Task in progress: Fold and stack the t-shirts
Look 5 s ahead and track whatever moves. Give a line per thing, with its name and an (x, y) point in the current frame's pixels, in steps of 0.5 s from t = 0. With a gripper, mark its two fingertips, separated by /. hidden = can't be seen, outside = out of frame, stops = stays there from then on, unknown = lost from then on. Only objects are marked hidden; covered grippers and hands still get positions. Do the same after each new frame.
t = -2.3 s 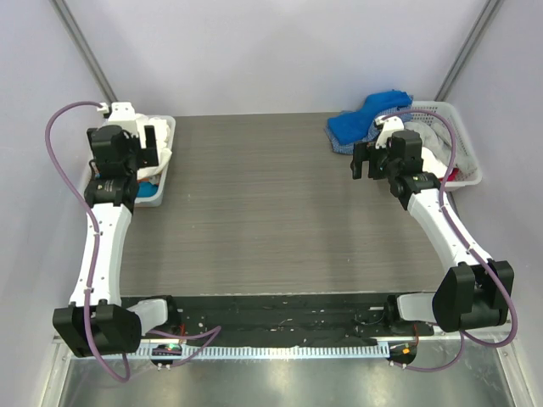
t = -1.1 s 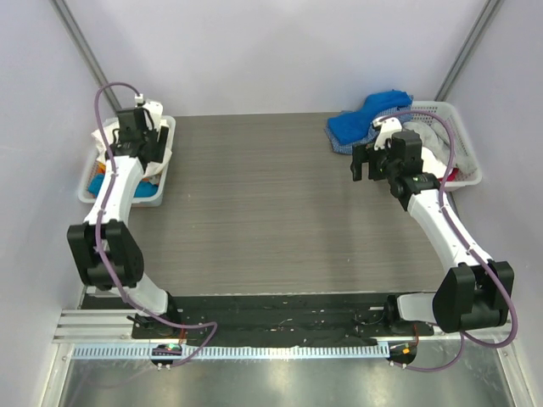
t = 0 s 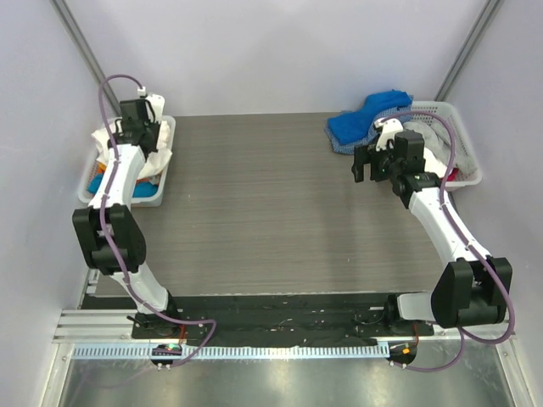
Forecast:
white t-shirt with red Coca-Cola print: (136, 148) (180, 131) (211, 153) (214, 178) (217, 186) (219, 193) stops
robot's left gripper: (145, 144)/(145, 144) (140, 48)/(140, 48) (158, 35)/(158, 35) (218, 118)/(242, 124) (189, 161)/(215, 176) (149, 190)/(176, 206) (135, 212)/(162, 226) (136, 221)/(161, 235) stops
robot's right gripper: (354, 169)/(382, 163) (352, 175)/(379, 169) (353, 177)/(379, 171) (353, 178)/(380, 173) (301, 197)/(320, 182) (255, 244)/(262, 223) (239, 258)/(244, 239) (223, 261)/(228, 243) (222, 264)/(227, 247) (221, 267)/(226, 249) (218, 272)/(223, 254)

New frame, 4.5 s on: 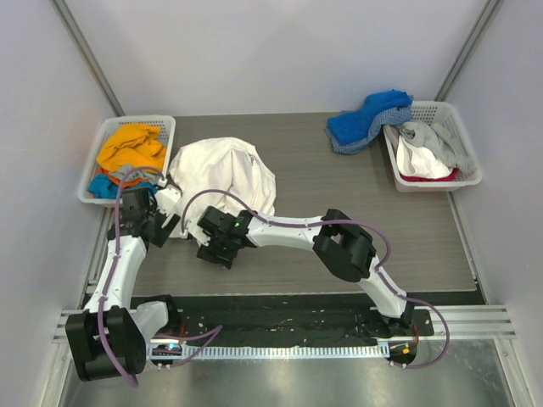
white t-shirt with red Coca-Cola print: (219, 193) (219, 195) (219, 195) (219, 195) (219, 195) (219, 195) (219, 194) (221, 189) (230, 182) (272, 158) (281, 152)
robot's left gripper: (134, 221)/(158, 235) (134, 222)/(159, 236) (135, 223)/(159, 237) (135, 223)/(160, 237) (136, 224)/(160, 237) (150, 232)/(172, 244) (159, 222)/(174, 230) (168, 223)/(168, 223) (166, 168)/(166, 168) (189, 121)/(189, 121) (170, 88)/(170, 88)
robot's right gripper: (221, 267)/(226, 249) (218, 272)/(223, 254) (220, 271)/(225, 251) (219, 271)/(224, 251) (221, 277)/(225, 259) (221, 265)/(221, 265) (246, 246)/(246, 246) (264, 221)/(264, 221) (309, 164)/(309, 164) (378, 84)/(378, 84) (392, 72)/(392, 72)

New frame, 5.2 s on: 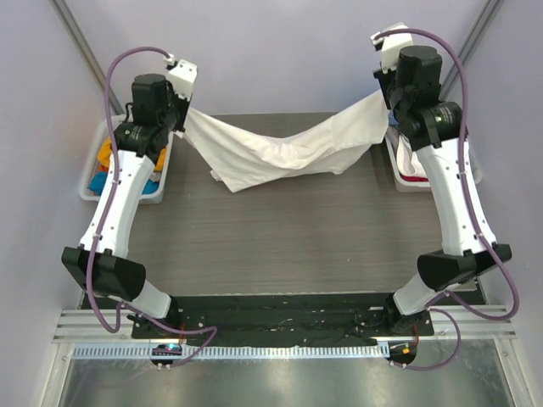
white t-shirt with red Coca-Cola print: (283, 150) (300, 158) (312, 165) (301, 180) (295, 186) stops
robot's left gripper: (178, 111)/(178, 111) (176, 118)/(176, 118) (168, 109)/(168, 109) (193, 137)/(193, 137) (200, 147)/(200, 147) (203, 146)/(225, 161) (242, 183)/(254, 198) (250, 197)/(259, 211) (253, 201)/(261, 213) (254, 204)/(262, 216) (256, 208)/(261, 215)
robot's right gripper: (399, 83)/(399, 83) (441, 69)/(441, 69) (474, 43)/(474, 43) (399, 80)/(399, 80) (371, 110)/(371, 110) (366, 123)/(366, 123) (364, 138)/(364, 138) (364, 141)/(364, 141) (364, 144)/(364, 144) stops

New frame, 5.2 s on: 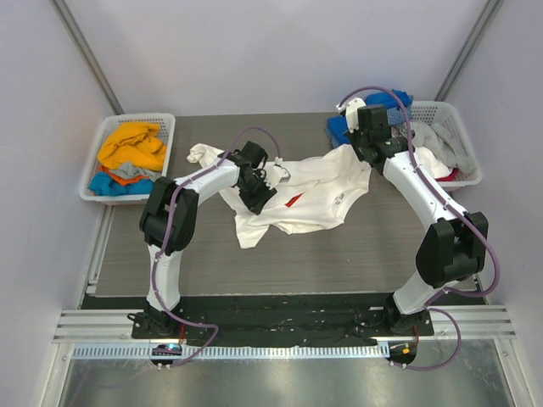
white t-shirt with red Coca-Cola print: (294, 190) (294, 190) (294, 190) (293, 186) (290, 175) (290, 146) (295, 120) (302, 118) (288, 161) (279, 101) (282, 54)
robot's left gripper: (257, 209)/(260, 213) (258, 207)/(259, 209) (258, 204)/(258, 204) (229, 141)/(230, 141) (206, 109)/(207, 109) (175, 36)/(176, 36) (153, 36)/(154, 36) (81, 73)/(81, 74) (134, 55)/(135, 55) (128, 24)/(128, 24) (42, 15)/(43, 15)
robot's right gripper: (365, 147)/(365, 147) (365, 149)/(365, 149) (364, 151)/(364, 151) (375, 116)/(375, 116) (387, 106)/(387, 106) (409, 32)/(409, 32) outside outside (499, 20)/(499, 20) outside outside

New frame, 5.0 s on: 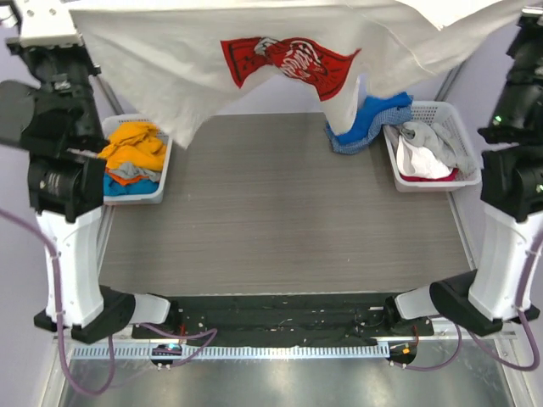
white t-shirt with red Coca-Cola print: (282, 49) (282, 99) (279, 107) (282, 103) (292, 153) (289, 175) (290, 189) (287, 199) (291, 152) (287, 87) (285, 86)
robot's left gripper: (45, 12)/(46, 12) (68, 39)/(69, 39) (119, 10)/(120, 10) outside (161, 124)/(162, 124) (181, 163)/(181, 163) (189, 209)/(189, 210) (175, 224)/(176, 225) (162, 72)/(162, 72) (138, 20)/(138, 20) (84, 46)/(85, 45)
robot's right gripper: outside outside outside outside (432, 96)/(432, 96) (398, 158)/(398, 158) (387, 197)/(387, 197) (394, 209)/(394, 209) (417, 52)/(417, 52) (447, 5)/(447, 5) (514, 32)/(514, 32)

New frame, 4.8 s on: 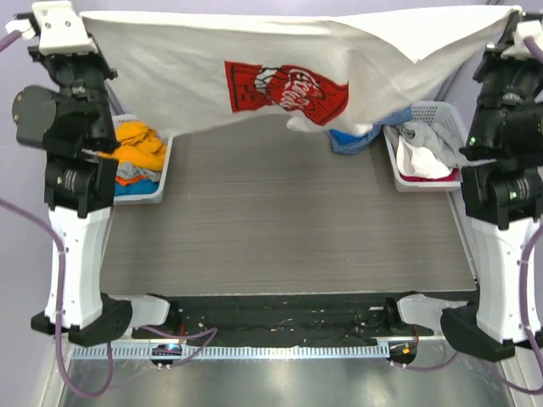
white t-shirt with red Coca-Cola print: (288, 66) (278, 133) (277, 113) (274, 69) (279, 105) (283, 148) (274, 87) (268, 68) (269, 131) (278, 85) (283, 36)
robot's left gripper: (75, 20)/(76, 20) (102, 61)/(102, 61) (130, 1)/(130, 1) outside (158, 97)/(159, 97) (167, 85)/(167, 85) outside outside (71, 3)/(72, 3) outside (106, 12)/(107, 12)
robot's right gripper: (518, 8)/(518, 8) (498, 49)/(498, 49) outside outside (444, 74)/(444, 74) (422, 80)/(422, 80) outside outside outside outside (478, 7)/(478, 7)

